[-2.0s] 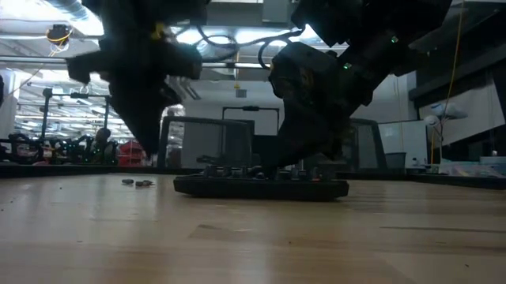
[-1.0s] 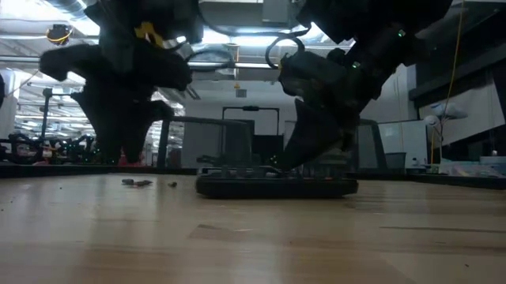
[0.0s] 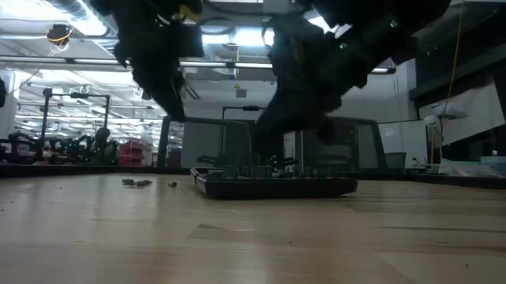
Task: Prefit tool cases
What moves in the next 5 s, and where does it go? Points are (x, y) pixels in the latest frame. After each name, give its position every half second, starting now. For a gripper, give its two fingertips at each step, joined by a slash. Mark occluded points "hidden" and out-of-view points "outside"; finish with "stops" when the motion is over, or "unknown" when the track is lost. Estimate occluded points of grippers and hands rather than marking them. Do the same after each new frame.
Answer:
black tool case: (274, 184) (274, 184) (270, 184) (251, 184) (247, 185) (247, 185) (258, 185) (266, 185) (266, 185) (266, 185) (255, 185)
gray metal socket bit: (228, 172) (228, 172) (224, 172) (204, 171) (200, 170) (200, 170) (209, 171) (215, 171) (215, 171) (215, 171) (205, 171)
gray metal socket bit: (232, 171) (232, 171) (227, 171) (201, 171) (195, 170) (195, 170) (207, 171) (214, 171) (214, 171) (214, 171) (202, 171)
gray metal socket bit: (225, 173) (225, 173) (223, 173) (209, 171) (206, 171) (206, 171) (212, 172) (216, 172) (216, 172) (216, 172) (210, 172)
gray metal socket bit: (244, 172) (244, 172) (240, 172) (217, 171) (213, 171) (213, 171) (224, 172) (232, 172) (232, 172) (232, 172) (219, 171)
robot's left gripper: (182, 121)/(179, 119) (199, 97)/(199, 91) (193, 109)/(195, 103) (191, 110)/(191, 105) (154, 133)/(149, 129) (152, 179)/(147, 177) (182, 179)/(179, 175) (158, 184)/(154, 182) (178, 144)/(176, 139) (199, 120)/(195, 115) (209, 114)/(202, 110)
robot's right gripper: (250, 127)/(250, 127) (345, 154)/(345, 154) (342, 190)/(342, 190) (339, 185)/(339, 185) (330, 173)/(330, 173) (332, 175)/(332, 175) (317, 170)/(317, 170) (316, 165)/(316, 165) (297, 136)/(297, 136) (287, 156)/(287, 156) (285, 179)/(285, 179)

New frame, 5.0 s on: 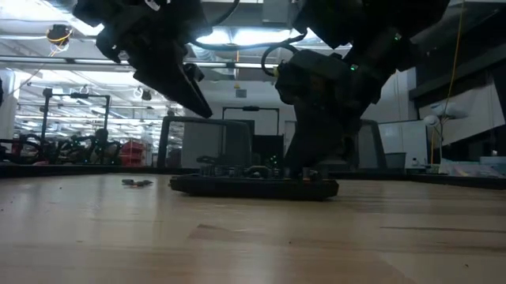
gray metal socket bit: (205, 171) (205, 171) (204, 171) (204, 171) (203, 171) (202, 171) (202, 171) (202, 172) (205, 161) (173, 165) (126, 177)
robot's left gripper: (209, 114)/(202, 110) (205, 132)/(194, 124) (202, 161)/(196, 159) (214, 145)/(207, 142) (204, 173)/(196, 172) (209, 145)/(203, 143) (206, 168)/(199, 166) (194, 178)/(188, 178) (196, 166)/(196, 166) (167, 143)/(167, 143) (138, 163)/(134, 163)

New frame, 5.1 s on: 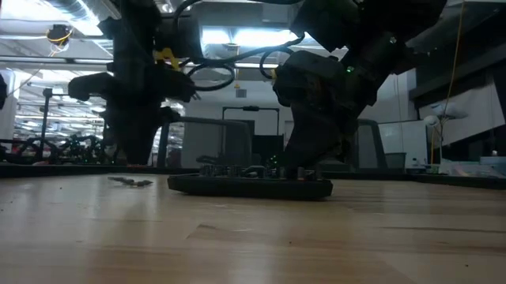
black tool case: (250, 185) (250, 185) (250, 185) (250, 185) (249, 183) (246, 175) (242, 167) (264, 176) (282, 184) stops
gray metal socket bit: (202, 171) (202, 171) (202, 171) (202, 171) (203, 169) (204, 155) (205, 142) (222, 159) (236, 174) (238, 174) (241, 137)
gray metal socket bit: (207, 171) (207, 171) (207, 171) (207, 171) (207, 169) (209, 156) (210, 144) hidden hidden hidden (238, 172)
gray metal socket bit: (217, 171) (217, 171) (217, 171) (217, 171) (218, 169) (219, 158) (220, 147) (237, 160) (251, 172) stops
robot's left gripper: (141, 163)/(135, 162) (187, 151)/(174, 146) (201, 151)/(189, 147) (217, 150)/(209, 148) (209, 161)/(200, 161) (206, 175)/(201, 175) (205, 138)/(205, 138) (207, 159)/(207, 159) (243, 173)/(243, 173) (241, 174)/(241, 174) (248, 125)/(248, 124)
robot's right gripper: (281, 179)/(281, 179) (281, 178)/(281, 179) (281, 178)/(281, 178) (281, 178)/(281, 178) (281, 178)/(281, 178) (281, 178)/(281, 178) (279, 176)/(279, 176) (280, 174)/(280, 174) (264, 144)/(264, 144) (266, 177)/(266, 177) (273, 186)/(273, 186)

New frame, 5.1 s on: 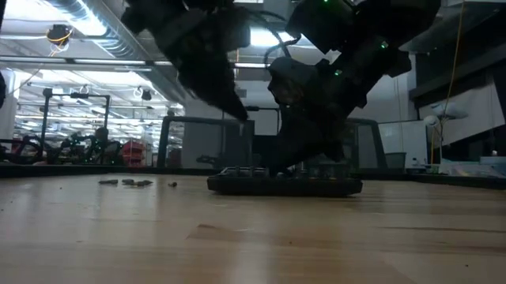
gray metal socket bit: (242, 128) (158, 174) (159, 179) stops
gray metal socket bit: (238, 172) (238, 172) (238, 172) (244, 172) (250, 173) (253, 173) (244, 172) (237, 172) stops
robot's left gripper: (244, 116)/(244, 115) (165, 164)/(165, 164) (167, 161)/(161, 161) (222, 131)/(216, 129) (229, 123)/(223, 117) (225, 120)/(219, 113) (224, 120)/(217, 113) (218, 123)/(212, 115) (211, 127)/(203, 121) (226, 118)/(217, 112) (232, 129)/(225, 124)
robot's right gripper: (273, 186)/(273, 186) (275, 188)/(275, 188) (275, 186)/(275, 186) (284, 158)/(284, 158) (315, 157)/(315, 157) (344, 164)/(344, 164) (360, 186)/(360, 186) (352, 186)/(352, 186) (317, 146)/(317, 146) (296, 139)/(296, 139) (305, 155)/(305, 155)

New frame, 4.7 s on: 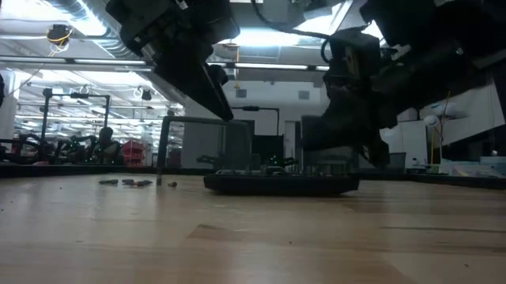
black tool case: (281, 182) (285, 183) (285, 183) (283, 183) (283, 183) (282, 183) (283, 182) (290, 172) (282, 180) (286, 177) (282, 181)
gray metal socket bit: (235, 171) (235, 172) (234, 172) (232, 172) (232, 172) (233, 172) (235, 169) (246, 151) (236, 167) (250, 162) (248, 167)
gray metal socket bit: (247, 171) (249, 172) (249, 172) (247, 172) (247, 172) (247, 172) (250, 169) (260, 154) (249, 167) (254, 163) (244, 172)
robot's left gripper: (229, 116)/(221, 110) (230, 136)/(223, 133) (235, 148)/(227, 144) (242, 154)/(233, 154) (243, 156)/(234, 155) (236, 165)/(222, 166) (234, 175)/(228, 176) (248, 147)/(248, 147) (237, 166)/(237, 166) (248, 162)/(248, 162) (257, 157)/(257, 157)
robot's right gripper: (299, 141)/(299, 141) (315, 167)/(315, 167) (315, 168)/(315, 168) (312, 166)/(312, 166) (311, 165)/(311, 165) (311, 165)/(311, 165) (311, 165)/(311, 165) (313, 167)/(313, 167) (294, 144)/(294, 144) (279, 145)/(279, 145) (267, 151)/(267, 151)

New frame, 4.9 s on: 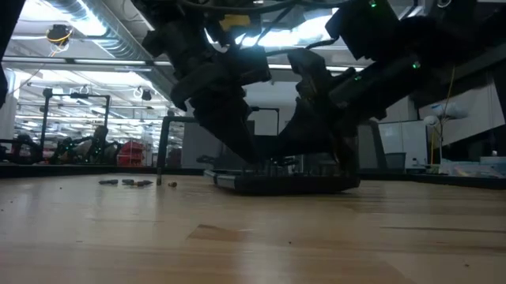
gray metal socket bit: (255, 166) (219, 170) (182, 175) (153, 178) stops
gray metal socket bit: (244, 172) (245, 172) (245, 173) (245, 173) (245, 173) (245, 173) (245, 173) (247, 174) (244, 168) (222, 153) (162, 165)
robot's left gripper: (254, 158)/(254, 158) (227, 137)/(227, 137) (150, 166)/(150, 166) (172, 155)/(164, 154) (250, 132)/(244, 127) (258, 153)/(249, 153) (248, 158)/(243, 159) (250, 171)/(244, 173) (245, 159)/(245, 159) (223, 145)/(223, 145) (168, 156)/(167, 156)
robot's right gripper: (265, 148)/(265, 148) (273, 161)/(273, 161) (273, 160)/(273, 160) (272, 157)/(272, 157) (341, 153)/(341, 153) (344, 158)/(344, 158) (342, 157)/(342, 157) (342, 157)/(342, 157) (318, 135)/(318, 135) (295, 140)/(295, 140) (296, 144)/(296, 144)

